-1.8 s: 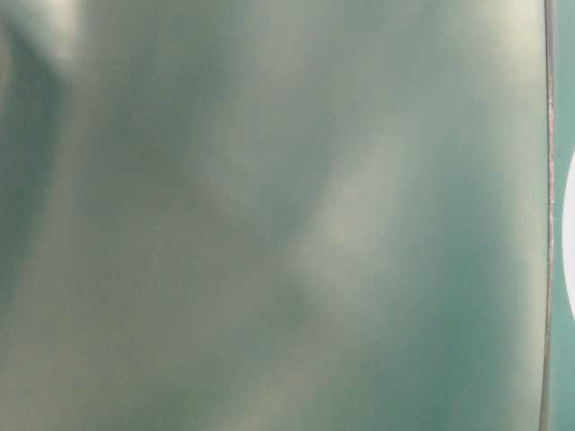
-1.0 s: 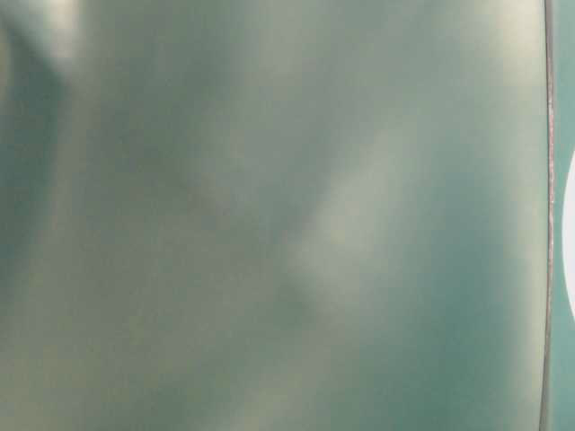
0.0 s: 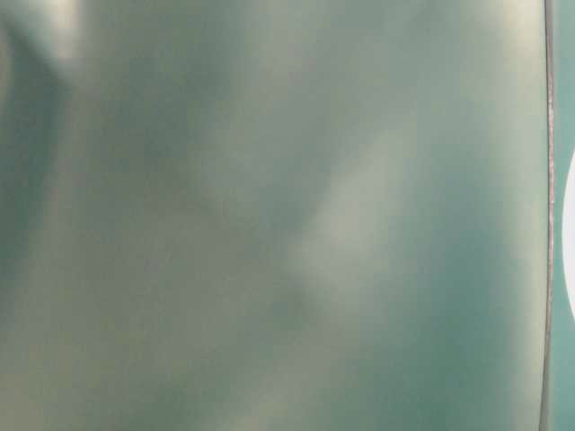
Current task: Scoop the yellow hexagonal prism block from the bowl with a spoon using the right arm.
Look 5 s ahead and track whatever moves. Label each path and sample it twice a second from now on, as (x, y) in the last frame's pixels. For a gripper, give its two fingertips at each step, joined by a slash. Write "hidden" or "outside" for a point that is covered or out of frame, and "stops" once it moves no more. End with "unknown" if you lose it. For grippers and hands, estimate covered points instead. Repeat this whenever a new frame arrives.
red plastic spoon: hidden (537, 36) (512, 65) (520, 107) (545, 120) (564, 115) hidden hidden hidden (568, 190) (567, 208)
black robot gripper: outside (508, 1)/(502, 4) (483, 29)/(476, 36) (492, 80)/(486, 90) (520, 105)/(515, 115) (555, 108)/(551, 117) outside outside outside outside (573, 218)/(571, 225)

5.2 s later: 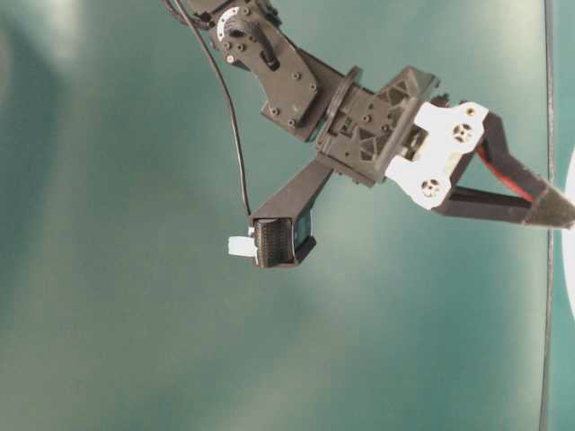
red plastic spoon: (566, 216) (566, 217) (568, 222) (567, 229) (565, 234) (570, 229) (571, 222) (570, 222) (526, 213) (469, 202) (411, 191)
black robot gripper: (573, 218)/(571, 225) (573, 219)/(571, 226) (570, 220)/(565, 228) (562, 221)/(556, 230) (557, 222)/(551, 230) (565, 220)/(560, 228) (573, 220)/(569, 227) (573, 224)/(572, 231) (528, 207)/(524, 213) (465, 181)/(458, 188) (403, 156)/(393, 163)

